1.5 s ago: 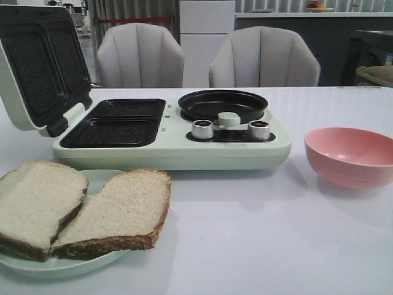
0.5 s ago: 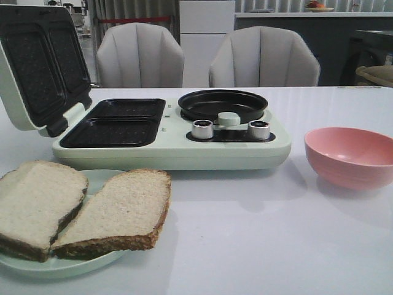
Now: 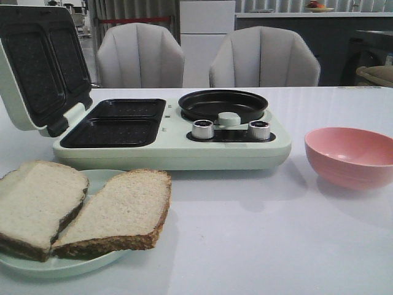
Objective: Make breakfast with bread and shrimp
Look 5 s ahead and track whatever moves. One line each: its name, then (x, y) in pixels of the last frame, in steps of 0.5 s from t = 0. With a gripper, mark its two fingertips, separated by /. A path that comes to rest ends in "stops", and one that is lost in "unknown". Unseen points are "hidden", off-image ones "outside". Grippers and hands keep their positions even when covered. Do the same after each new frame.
pale bread slice: (36, 208) (36, 208) (36, 208) (36, 208) (36, 208) (36, 208) (36, 208) (36, 207) (39, 193) (38, 133) (108, 57)
robot's left gripper: outside outside outside outside outside outside outside outside outside outside (80, 16)/(80, 30)

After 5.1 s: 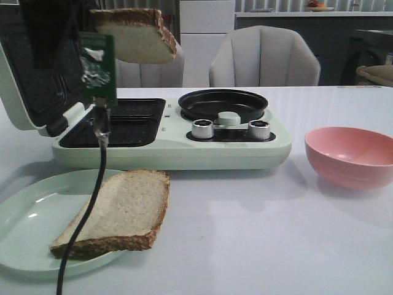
pale bread slice: (130, 37) (130, 65) (130, 94) (129, 97) (128, 100) (127, 103) stops
robot's left gripper: (94, 26)/(94, 39) (102, 55)/(102, 65) (112, 92)/(112, 100) (110, 106)/(112, 118) (98, 89)/(107, 120) (79, 26)/(105, 52) outside outside outside outside outside

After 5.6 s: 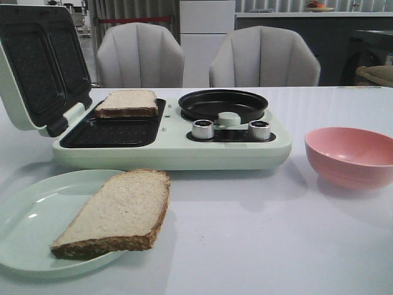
brown-crusted bread slice: (117, 214) (117, 214) (117, 214) (117, 214) (117, 214) (116, 214) (113, 212) (107, 173) (100, 120) (103, 101) (113, 111)
robot's right gripper: outside outside (324, 136)/(375, 157) (198, 141)/(238, 170) (163, 167)/(195, 197) (136, 179)/(163, 201) (148, 187)/(160, 195) (118, 129)/(130, 140) (119, 56)/(129, 65) (123, 81)/(132, 88) (136, 89)/(145, 95)

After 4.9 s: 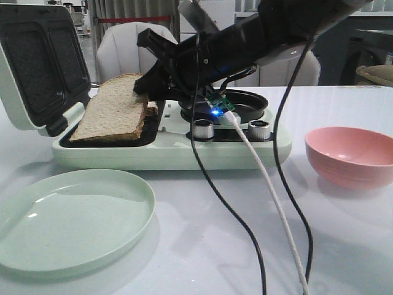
brown-crusted bread slice: (113, 110) (116, 118) (117, 122) stops
robot's right gripper: (136, 87)/(145, 94) (133, 89)/(159, 105) (157, 43)/(190, 54) outside outside outside outside outside stops

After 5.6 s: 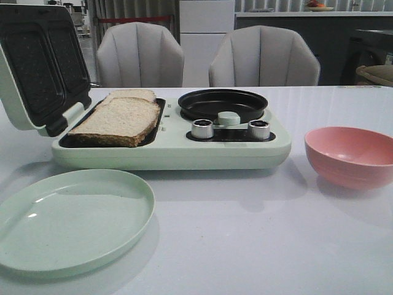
mint sandwich maker lid: (41, 68) (68, 75) (107, 97) (113, 106) stops
robot's left gripper: outside/(4, 16) (30, 27)/(35, 13) (140, 34)/(145, 26) (148, 67)/(154, 63) (137, 59)/(144, 57) outside outside outside outside outside outside

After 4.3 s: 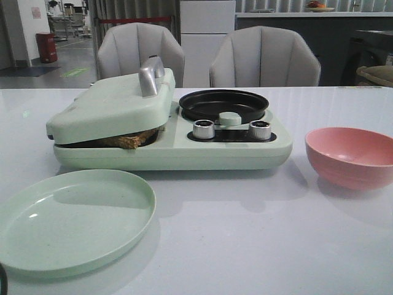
pink bowl: (354, 157) (354, 157) (354, 157) (352, 155) (345, 145) (327, 96) (288, 55) (253, 61) (227, 60) (233, 49) (260, 37)
orange and white shrimp: hidden hidden hidden hidden hidden hidden (283, 71) (253, 87) (222, 96) (204, 103) (201, 109)
orange and white shrimp: hidden hidden hidden hidden hidden hidden (295, 69) (266, 81) (240, 93) (228, 104) (228, 111)
robot's right gripper: outside outside (382, 87)/outside (367, 140)/outside (374, 149)/(386, 150) (365, 91)/(377, 92) (280, 5)/(290, 5) (257, 29)/(266, 23) (239, 23)/(246, 13) (245, 28)/(253, 20) (279, 25)/(289, 25)

